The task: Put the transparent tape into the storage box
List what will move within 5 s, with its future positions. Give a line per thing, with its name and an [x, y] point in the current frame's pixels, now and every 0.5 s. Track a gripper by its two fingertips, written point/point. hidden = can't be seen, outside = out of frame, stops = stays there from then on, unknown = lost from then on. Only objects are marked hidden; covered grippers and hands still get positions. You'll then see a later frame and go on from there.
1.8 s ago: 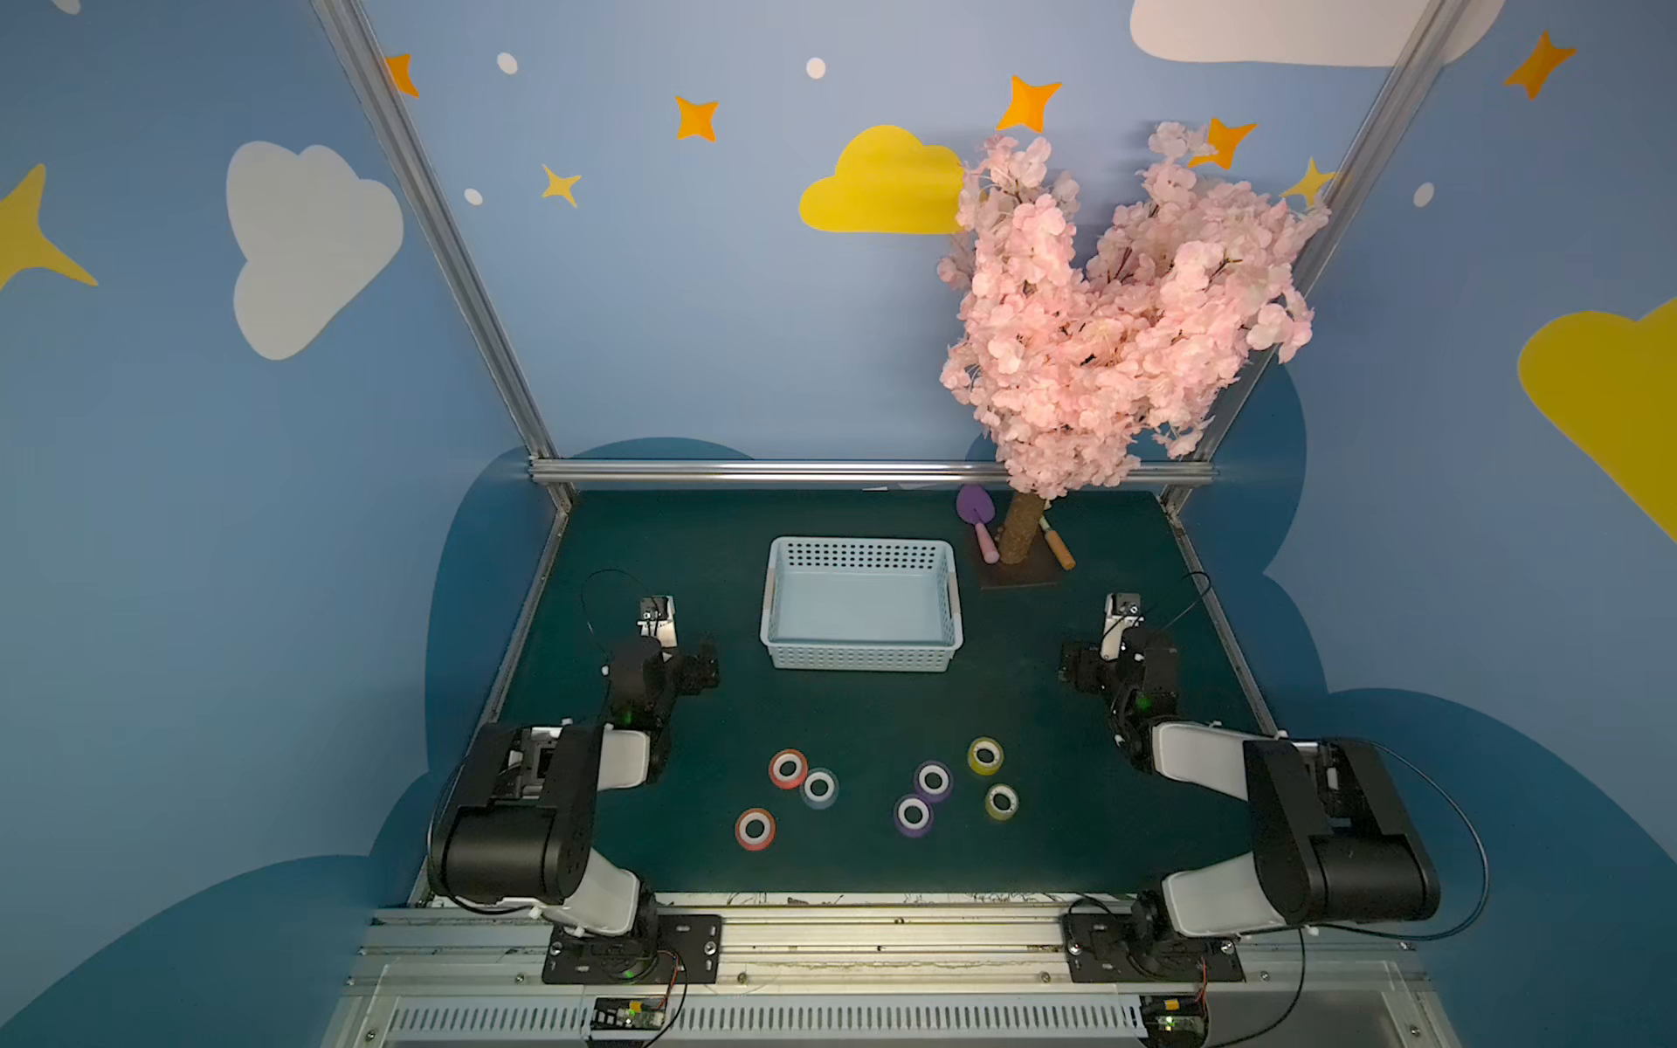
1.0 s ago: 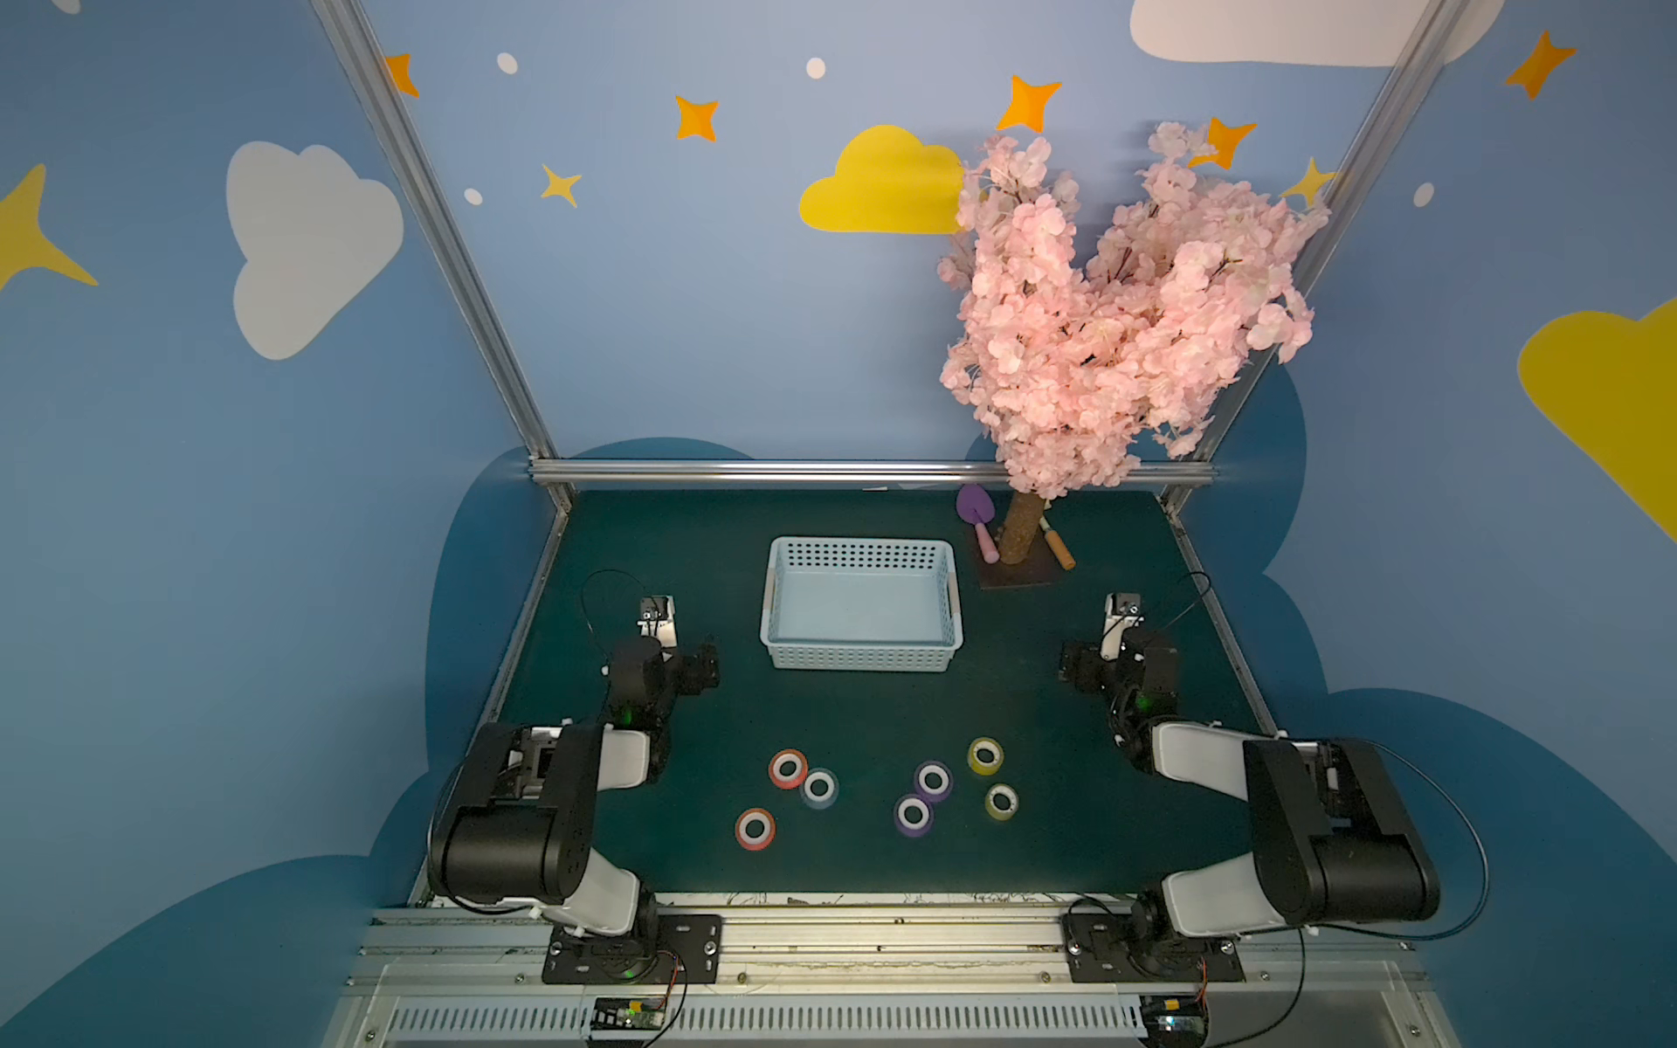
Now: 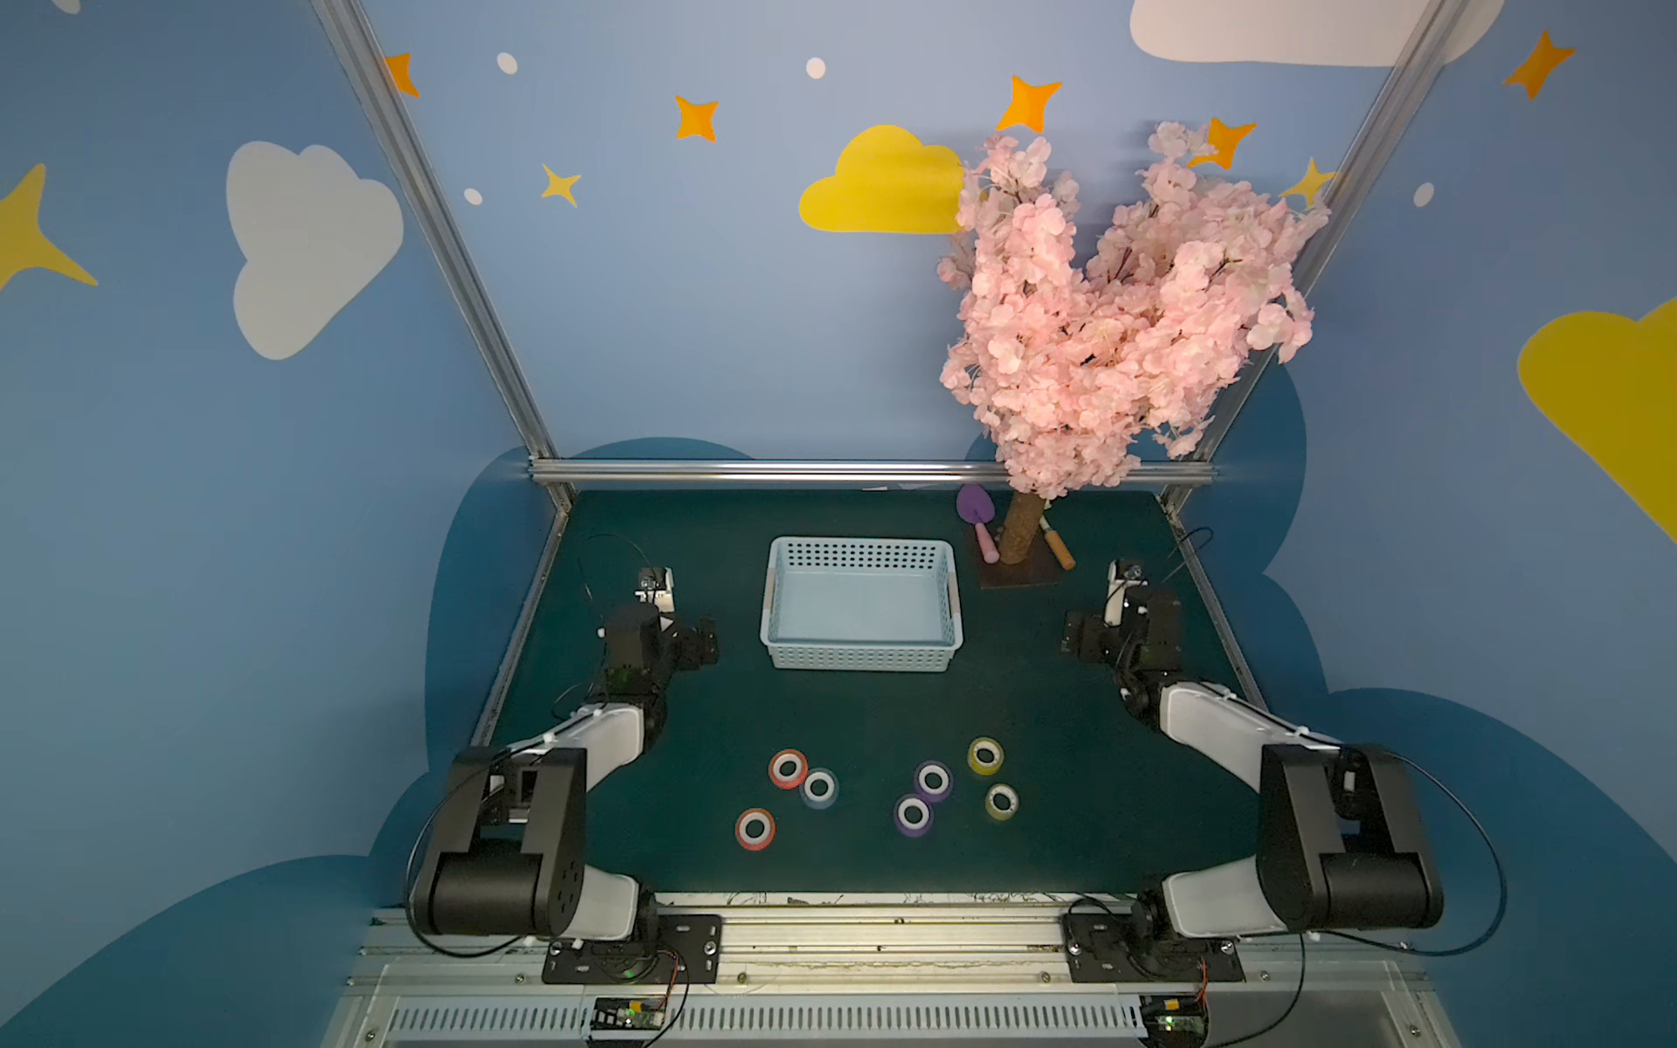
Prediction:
left gripper: [710, 660]/[713, 631] [716, 658]/[716, 628] [722, 655]/[720, 624] [758, 665]/[760, 636] [783, 680]/[789, 651] [781, 692]/[785, 663] stops
right gripper: [1069, 652]/[1066, 624] [1038, 660]/[1034, 630] [1007, 667]/[1002, 635] [995, 701]/[981, 673] [998, 741]/[968, 718] [1009, 762]/[963, 746] [1005, 756]/[956, 744] [996, 756]/[961, 747] stops

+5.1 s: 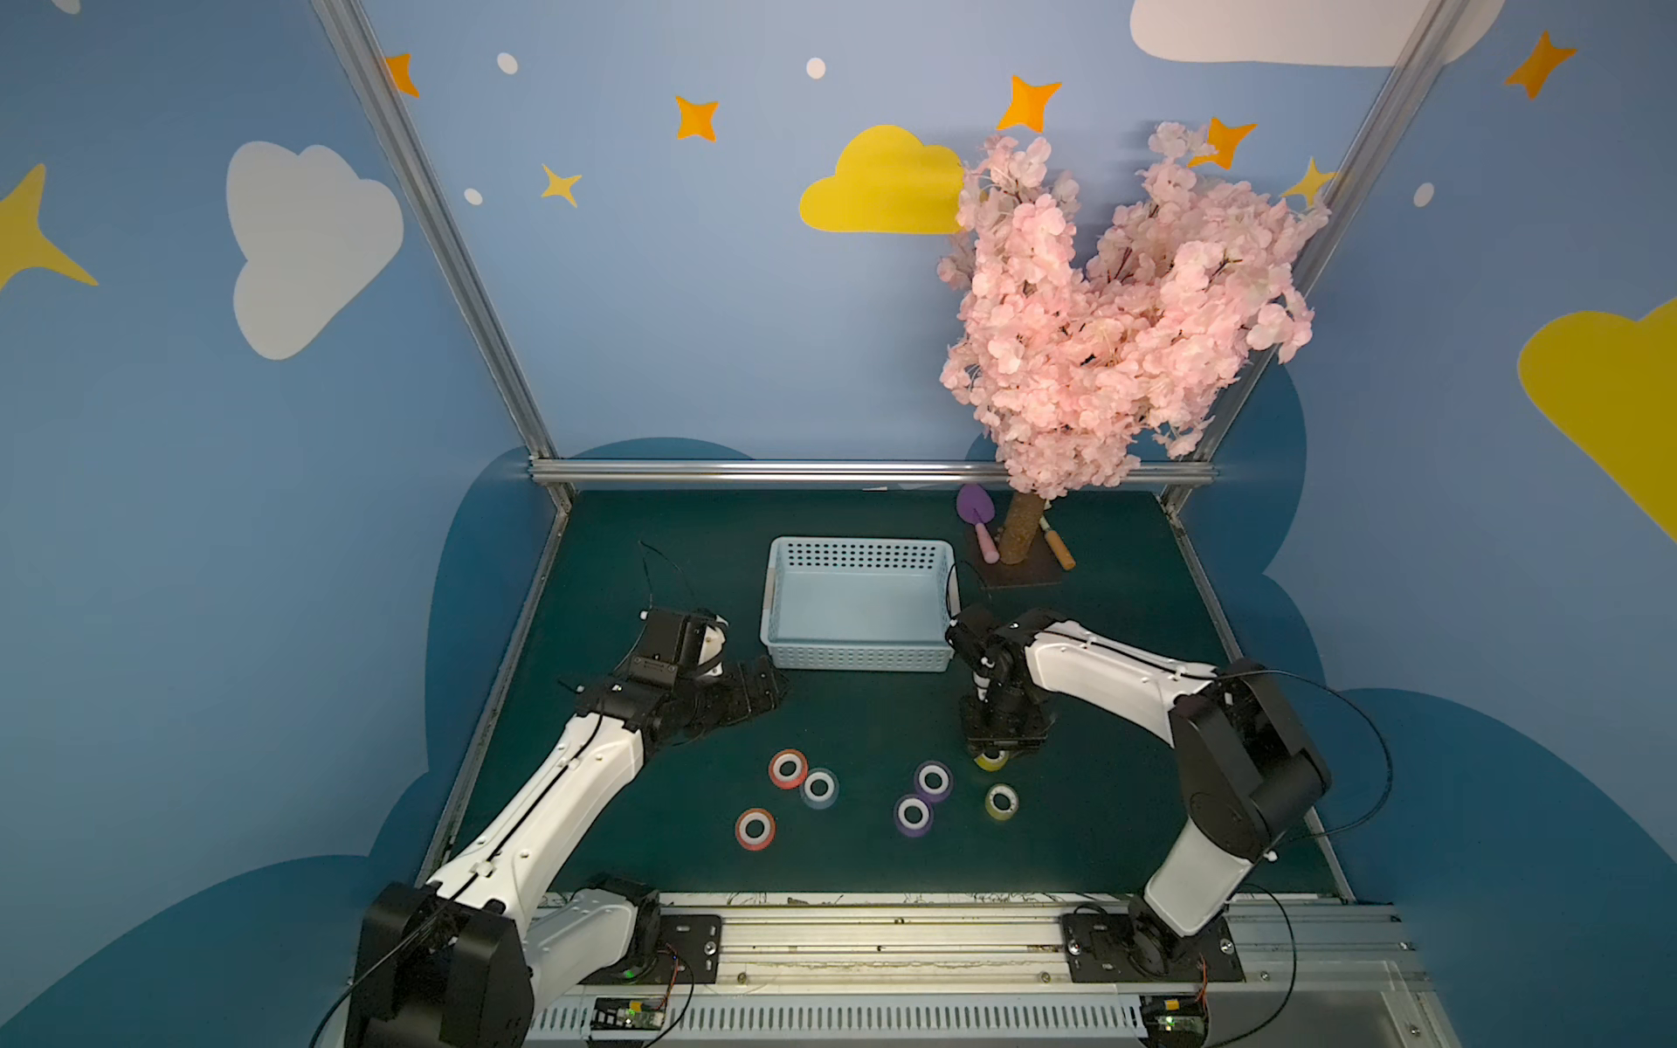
yellow tape roll: [990, 755] [988, 713] [965, 663] [934, 623] [920, 621] [922, 631] [930, 645] stops
right gripper: [993, 755]/[972, 747] [991, 713]/[970, 705] [967, 663]/[946, 657] [937, 623]/[916, 620] [922, 621]/[901, 618] [925, 631]/[904, 629] [935, 644]/[909, 642] [952, 643]/[907, 640] [975, 632]/[921, 630] [1014, 691]/[962, 686] [1027, 772]/[975, 761]

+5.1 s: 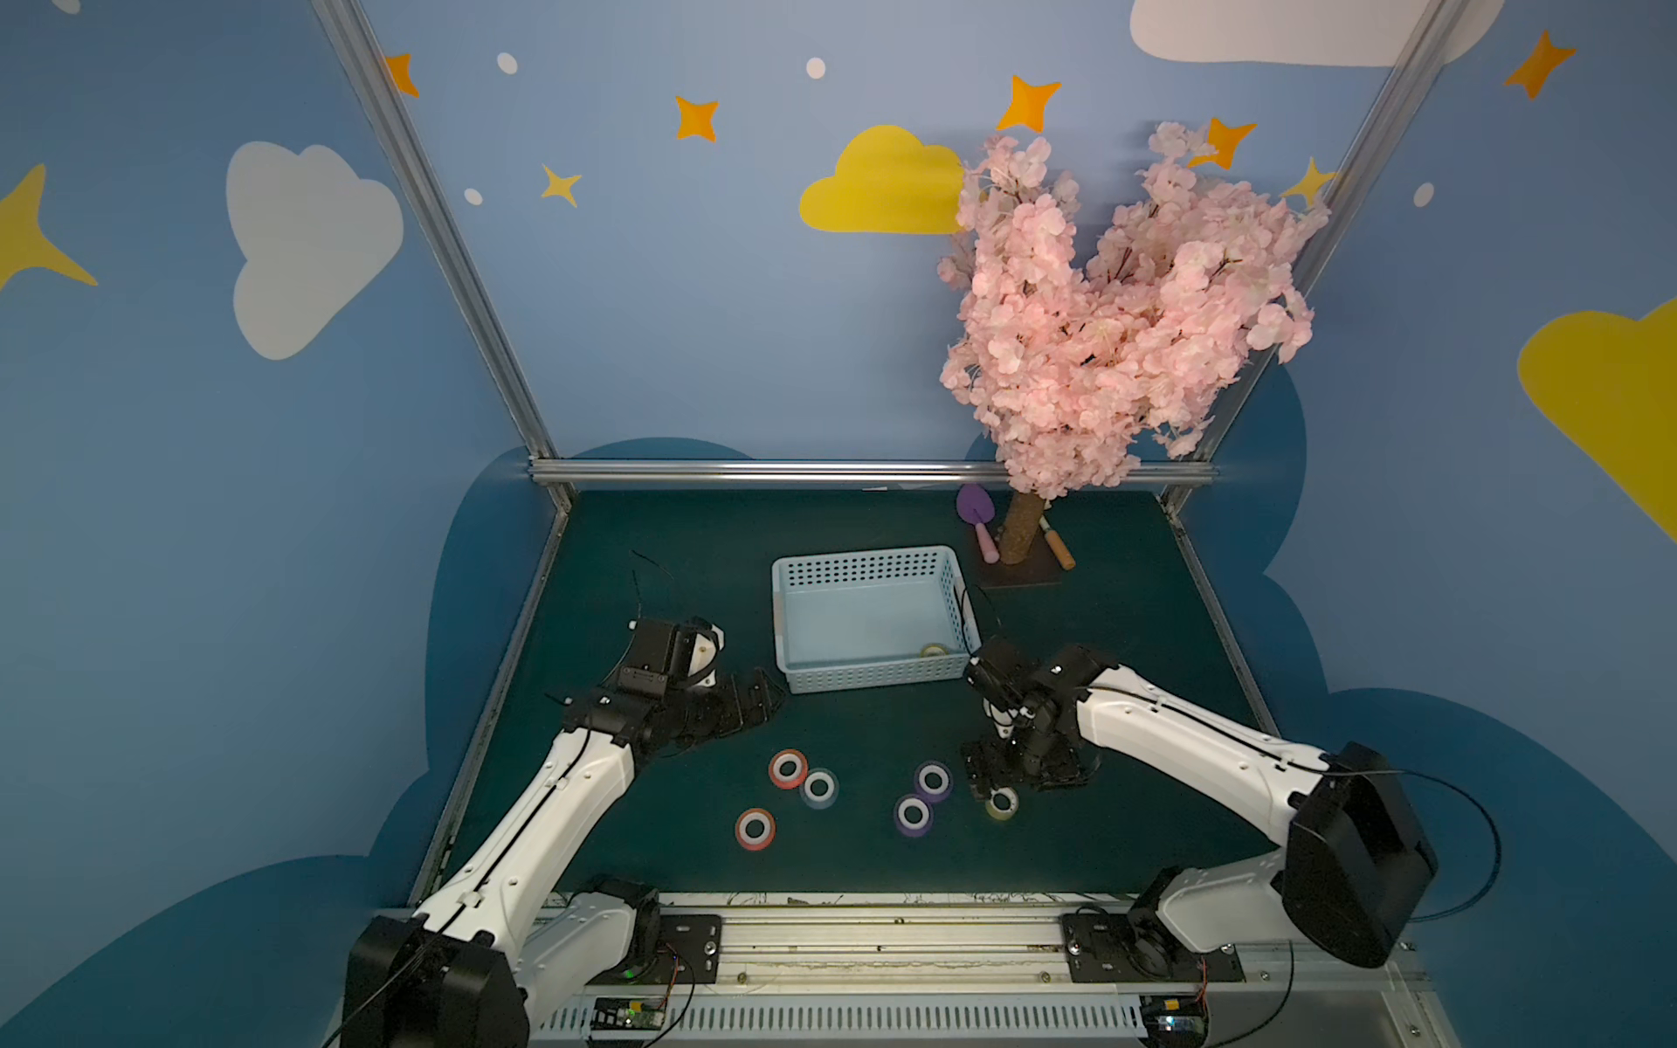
pale yellow tape roll: [1001, 802] [1001, 802] [1001, 802] [1001, 800] [1001, 793] [993, 723] [971, 653] [940, 616] [922, 611] stops
right gripper: [1024, 789]/[972, 776] [1016, 795]/[960, 784] [1014, 804]/[969, 796] [1004, 802]/[980, 794] [1004, 794]/[982, 786] [996, 723]/[975, 718] [974, 653]/[953, 648] [942, 618]/[919, 615] [926, 613]/[901, 610] [940, 609]/[895, 608] [938, 591]/[886, 582]

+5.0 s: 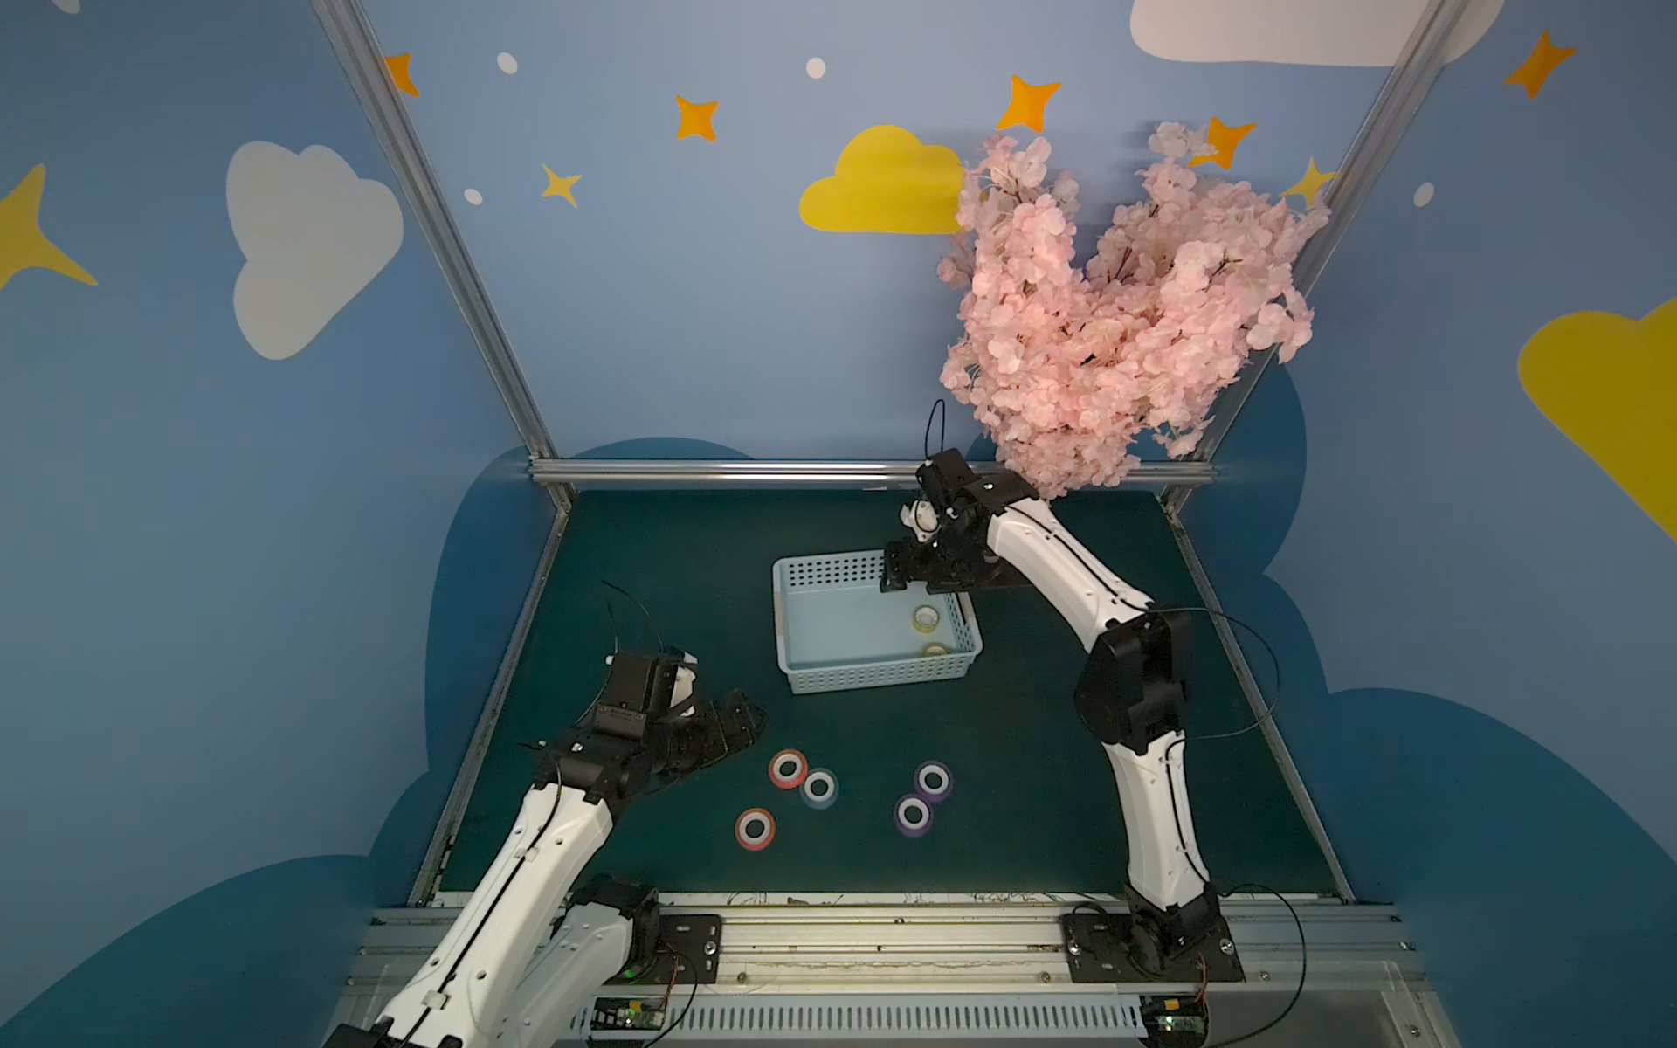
red tape roll: [789, 768] [789, 768] [789, 768] [789, 768] [789, 768] [789, 768] [785, 769] [779, 770] [762, 751] [762, 705] [792, 651]
left gripper: [757, 734]/[749, 700] [763, 741]/[757, 707] [781, 765]/[797, 736] [768, 770]/[815, 755] [768, 772]/[815, 759] [776, 773]/[811, 760] [777, 774]/[803, 761] [776, 775]/[795, 762] [759, 754]/[780, 744] [759, 709]/[780, 699] [790, 653]/[811, 646]
right gripper: [938, 589]/[886, 582] [943, 608]/[896, 592] [993, 676]/[962, 658] [1014, 728]/[998, 702] [1018, 733]/[1003, 707] [1021, 738]/[1006, 714] [1023, 740]/[1007, 715] [1024, 741]/[1009, 715] [1024, 741]/[1008, 715] [1018, 737]/[1002, 711] [1012, 726]/[996, 700]

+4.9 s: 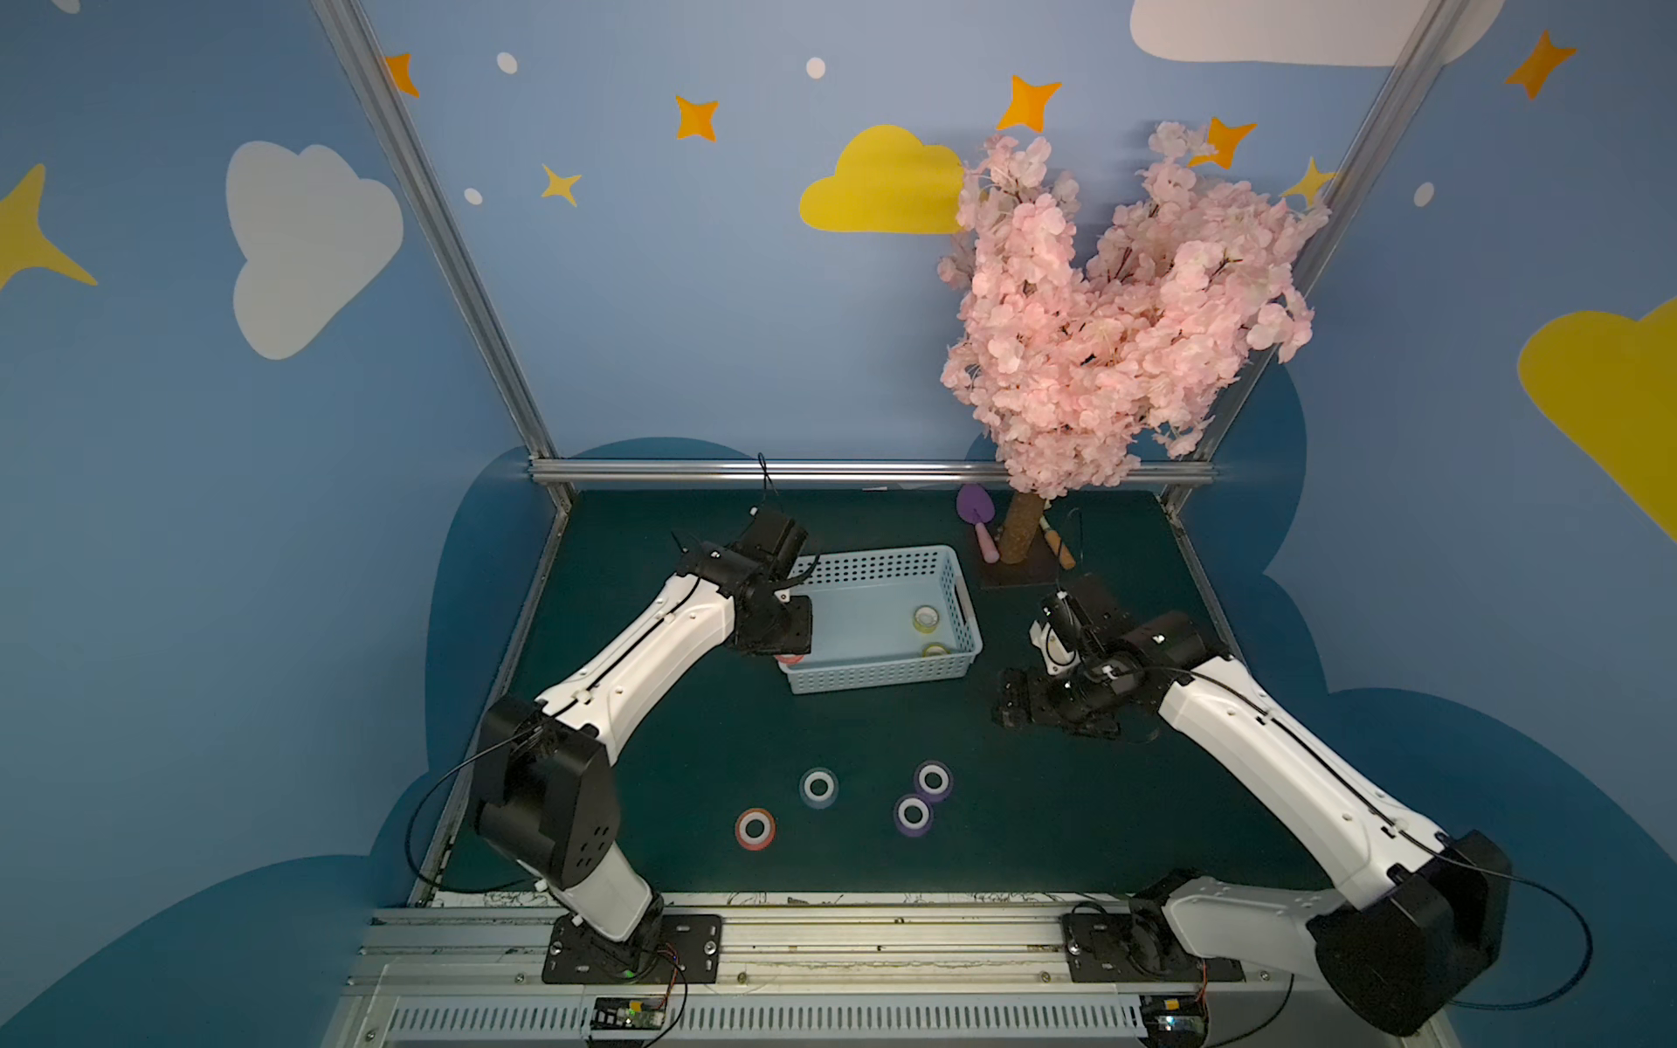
left gripper: [786, 655]/[807, 647] [814, 643]/[837, 639] [818, 652]/[841, 650] [801, 643]/[850, 645] [790, 649]/[843, 649] [743, 736]/[798, 731] [734, 808]/[791, 795] [734, 829]/[791, 811] [739, 831]/[784, 820] stops

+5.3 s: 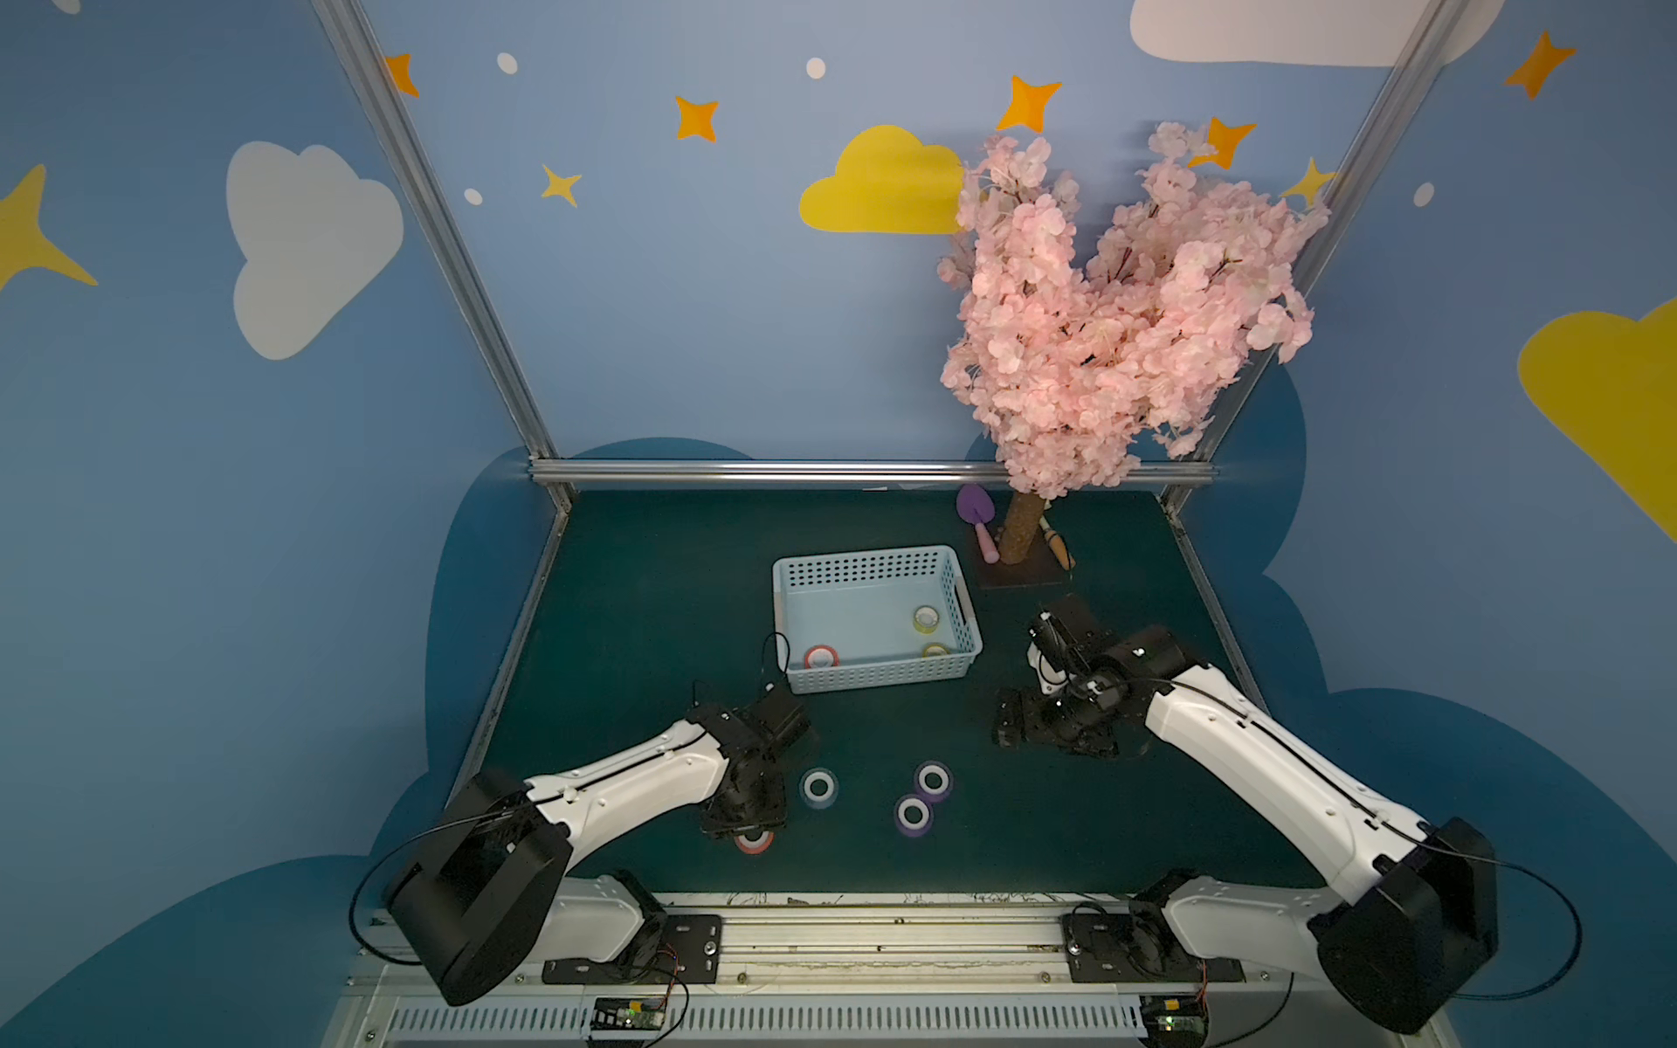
orange-red tape roll: [752, 833] [757, 786] [763, 718] [848, 680] [933, 642] [914, 658] [914, 660] hidden hidden hidden hidden
left gripper: [747, 836]/[773, 825] [753, 788]/[778, 778] [760, 720]/[783, 710] [789, 659]/[812, 652] [818, 597]/[841, 595] [815, 596]/[845, 593] [784, 625]/[833, 616] [738, 680]/[797, 666] [721, 711]/[783, 689] [711, 736]/[776, 705] [708, 747]/[773, 713]
right gripper: [1011, 744]/[996, 718] [1011, 743]/[996, 717] [1011, 741]/[996, 715] [1017, 735]/[1001, 709] [1022, 728]/[1006, 702] [1017, 732]/[1000, 706] [978, 751]/[953, 728] [941, 771]/[905, 750] [942, 775]/[900, 756] stops

